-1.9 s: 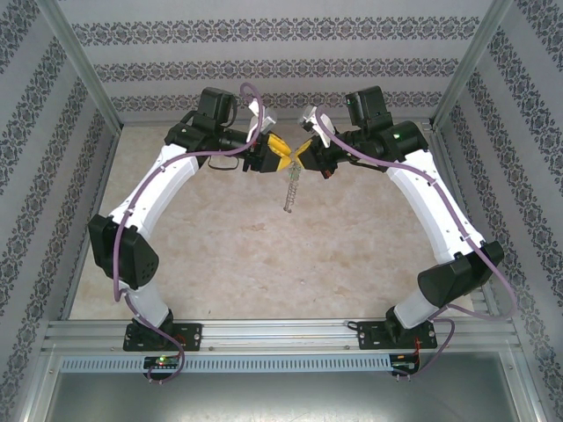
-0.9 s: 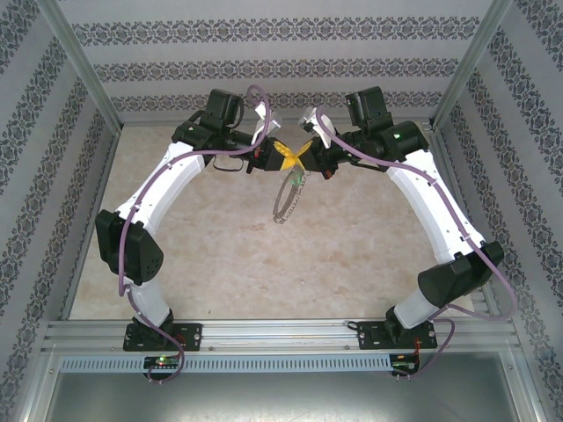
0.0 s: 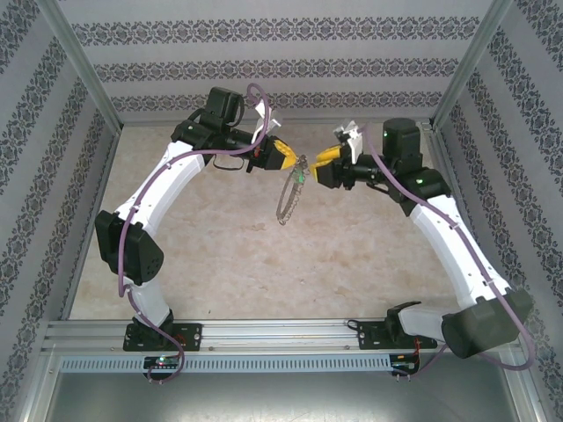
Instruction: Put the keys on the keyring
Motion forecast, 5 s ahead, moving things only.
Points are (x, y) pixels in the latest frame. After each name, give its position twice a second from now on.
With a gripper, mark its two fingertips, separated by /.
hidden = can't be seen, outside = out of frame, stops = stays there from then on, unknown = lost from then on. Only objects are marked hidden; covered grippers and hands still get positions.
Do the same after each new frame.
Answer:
key with green tag: (300, 178) (295, 178) (297, 176) (301, 174) (305, 172) (309, 170) (306, 165) (308, 160) (308, 155) (304, 154) (313, 168)
robot's right gripper: (311, 168)/(317, 159) (303, 179)/(309, 170) (295, 184)/(300, 174) (289, 180)/(293, 172) (291, 176)/(291, 176) (303, 178)/(304, 178) (300, 172)/(301, 171) (307, 169)/(307, 168) (304, 166)/(304, 165) (301, 164)/(301, 164) (304, 179)/(304, 179)

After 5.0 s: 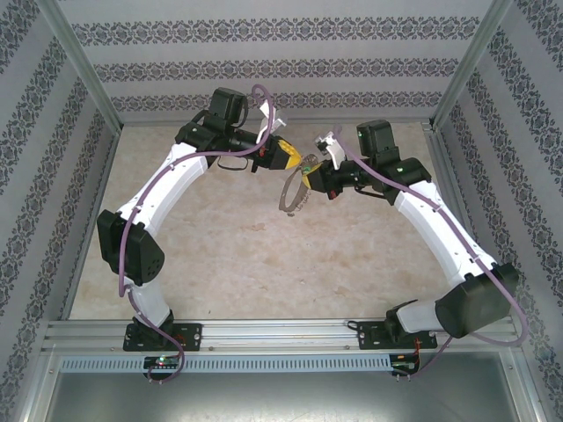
metal plate with keyrings: (298, 185) (300, 184) (301, 179) (309, 168) (307, 164) (306, 164) (305, 165) (300, 165) (298, 170) (296, 164) (292, 151)
key with green tag: (313, 168) (311, 164) (313, 154) (317, 147) (315, 140) (314, 139) (313, 139) (310, 140) (306, 141) (303, 146) (301, 155)
robot's left gripper: (298, 160)/(298, 160) (299, 157)/(299, 157) (299, 147)/(301, 153) (279, 140)/(285, 143) (261, 140)/(268, 129) (281, 160)/(281, 137) (283, 163)/(282, 139) (278, 169)/(279, 144) (289, 172)/(288, 146) (290, 168)/(289, 150) (290, 151)/(290, 151)
robot's right gripper: (304, 179)/(304, 179) (305, 175)/(305, 175) (309, 161)/(310, 161) (315, 155)/(315, 155) (313, 147)/(314, 147) (312, 146)/(313, 146) (311, 146)/(311, 146) (308, 146)/(309, 146) (304, 148)/(304, 148) (301, 153)/(301, 153) (299, 161)/(300, 161)

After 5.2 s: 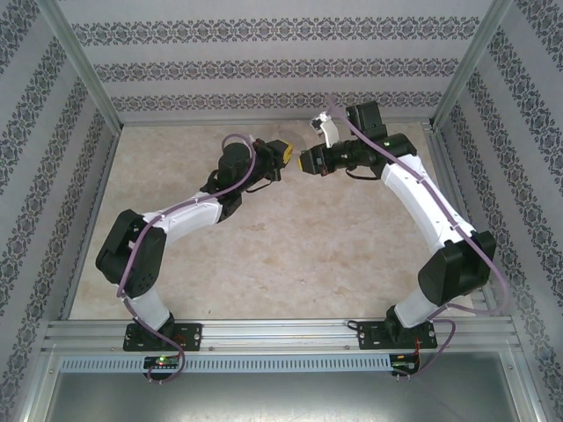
metal plate with keyrings: (290, 146) (311, 114) (311, 89) (311, 87) (309, 107) (308, 145) (309, 189) (310, 225) (314, 229) (316, 216) (313, 201)
key with green tag: (301, 158) (309, 157) (309, 141) (291, 146) (288, 160) hidden hidden hidden (306, 266) (310, 255) (309, 241)
robot's left gripper: (291, 145)/(291, 145) (300, 123)/(300, 123) (299, 104)/(299, 104) (299, 101)/(299, 101) (294, 116)/(294, 116) (295, 169)/(295, 170) (293, 210)/(293, 211) (297, 234)/(297, 234) (303, 238)/(303, 238) (306, 222)/(306, 222) (305, 207)/(305, 207)
robot's right gripper: (297, 164)/(302, 163) (332, 149)/(344, 147) (350, 153)/(363, 156) (347, 156)/(359, 160) (348, 158)/(359, 163) (360, 164)/(373, 169) (358, 188)/(371, 194) (356, 189)/(369, 195) (352, 191)/(365, 196) (349, 188)/(362, 193) (332, 207)/(344, 212)

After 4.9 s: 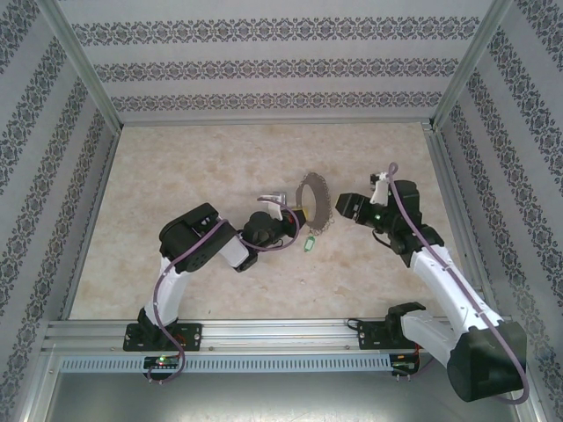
metal plate with keyrings: (314, 203) (311, 193) (303, 191) (301, 189) (298, 186) (294, 183) (289, 179) stops
key with green tag: (310, 244) (309, 233) (305, 222) (303, 217) (301, 215) (298, 213) (296, 211) (296, 209) (295, 206) stops
robot's left gripper: (305, 210)/(305, 210) (302, 201)/(302, 201) (289, 193)/(299, 190) (284, 191)/(299, 181) (285, 191)/(300, 180) (288, 191)/(302, 180) (283, 197)/(298, 185) (276, 201)/(295, 190) (266, 187)/(289, 179) (232, 174)/(262, 171) (179, 182)/(216, 182)
robot's right gripper: (337, 200)/(349, 204) (319, 230)/(332, 235) (318, 229)/(331, 235) (314, 224)/(327, 230) (314, 210)/(323, 216) (307, 199)/(311, 202) (308, 182)/(311, 185) (303, 170)/(307, 174) (307, 165)/(317, 174) (296, 210)/(310, 216) (312, 203)/(340, 205)

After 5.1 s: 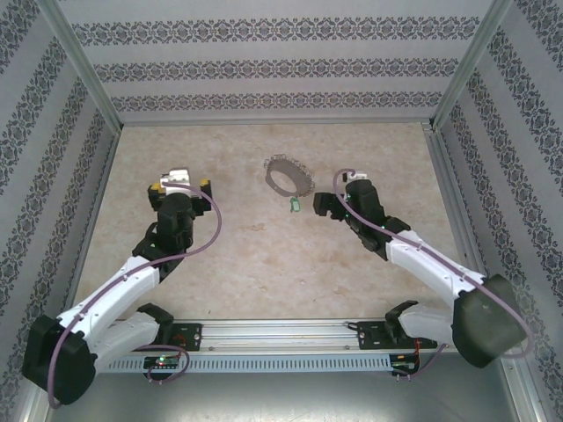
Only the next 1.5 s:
robot's left gripper: (165, 184)/(201, 181) (160, 201)/(193, 201) (166, 201)/(196, 202) (167, 198)/(197, 198)
robot's right gripper: (321, 196)/(351, 198) (370, 195)/(401, 199) (365, 193)/(395, 194) (364, 191)/(394, 191)

